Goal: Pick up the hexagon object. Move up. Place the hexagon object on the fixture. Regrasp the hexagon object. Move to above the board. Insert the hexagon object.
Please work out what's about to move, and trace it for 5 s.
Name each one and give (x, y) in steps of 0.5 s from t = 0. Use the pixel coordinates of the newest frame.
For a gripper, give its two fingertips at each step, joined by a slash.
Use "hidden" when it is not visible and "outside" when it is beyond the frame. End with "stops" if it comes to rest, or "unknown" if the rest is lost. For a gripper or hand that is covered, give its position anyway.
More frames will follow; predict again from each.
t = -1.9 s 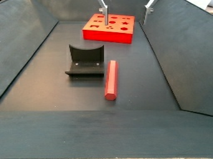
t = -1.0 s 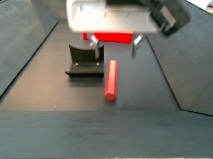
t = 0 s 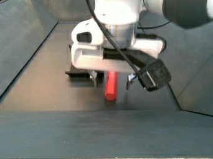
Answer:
red hexagonal peg: (111, 80) (111, 80) (112, 80) (113, 80) (113, 78) (114, 65) (114, 50) (113, 33) (103, 19) (93, 15) (86, 13)
gripper: (98, 85)/(125, 87) (99, 90)/(126, 92) (107, 91)/(119, 92) (107, 90)/(119, 91) (106, 88)/(119, 89) (106, 76)/(120, 77) (106, 61)/(121, 63) (106, 43)/(123, 45) (96, 29)/(111, 30) (86, 23)/(99, 23) (77, 22)/(91, 23)

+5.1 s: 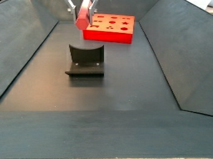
red hexagonal peg: (84, 13) (85, 13) (85, 12) (86, 28) hidden hidden (86, 50) stops
gripper: (77, 22)/(90, 23) (78, 21)/(92, 21) (78, 21)/(92, 20) (80, 36)/(93, 36) (81, 54)/(93, 54) (80, 63)/(91, 63) (71, 55)/(96, 55) (68, 39)/(96, 39) (65, 17)/(94, 15) outside outside

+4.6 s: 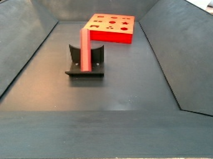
red hexagonal peg: (86, 50) (86, 50) (86, 50) (86, 50) (86, 50) (86, 50) (86, 50) (86, 50) (86, 48) (88, 25) (90, 7)
gripper: outside outside outside outside outside outside (71, 12)/(98, 10) (73, 30)/(98, 29) (81, 41)/(92, 40) (84, 17)/(95, 17) outside

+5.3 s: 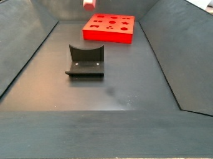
red hexagonal peg: (90, 2) hidden hidden hidden hidden hidden (116, 2) (115, 4) (120, 8) (126, 9) (128, 10)

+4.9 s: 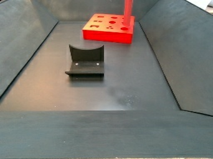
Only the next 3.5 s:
red hexagonal peg: (128, 10) (128, 11) (127, 12) (126, 13) (126, 14) (124, 14) (122, 15) (121, 18)
gripper: outside outside outside/(132, 0) outside/(132, 2) outside/(130, 2) (123, 0)/(130, 2) (120, 3)/(127, 4) (117, 11)/(124, 12)

